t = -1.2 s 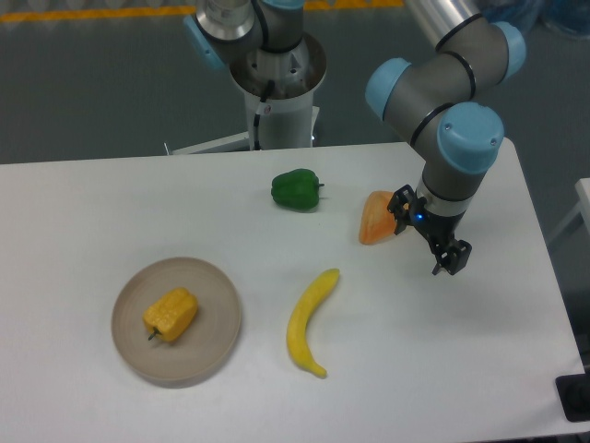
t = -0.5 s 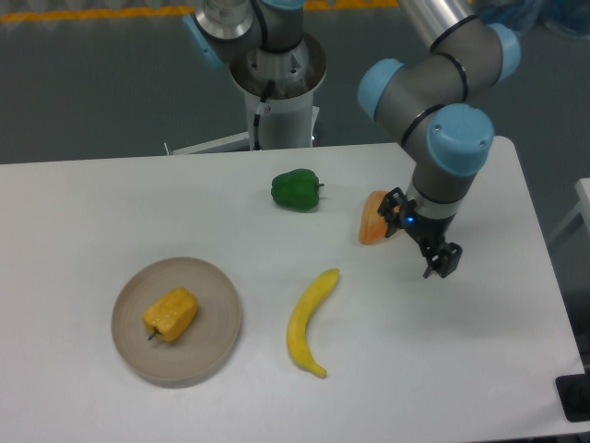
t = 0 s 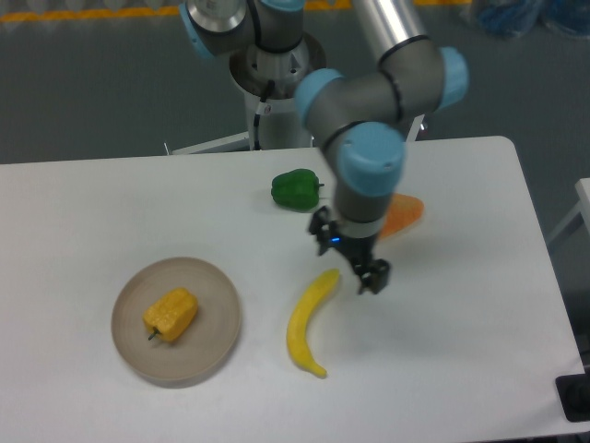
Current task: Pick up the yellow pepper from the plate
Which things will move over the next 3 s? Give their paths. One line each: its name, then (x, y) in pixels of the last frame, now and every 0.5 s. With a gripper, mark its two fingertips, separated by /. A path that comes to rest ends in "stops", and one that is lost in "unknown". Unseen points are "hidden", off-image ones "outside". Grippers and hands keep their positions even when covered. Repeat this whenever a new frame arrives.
yellow pepper: (171, 315) (171, 315) (171, 315) (171, 315) (173, 317) (237, 298) (311, 273)
gripper: (363, 288)/(326, 253) (250, 305)/(213, 273) (208, 314)/(169, 286) (197, 319)/(158, 292) (180, 315)/(172, 310) (235, 306)/(227, 301) (354, 258)/(346, 252)

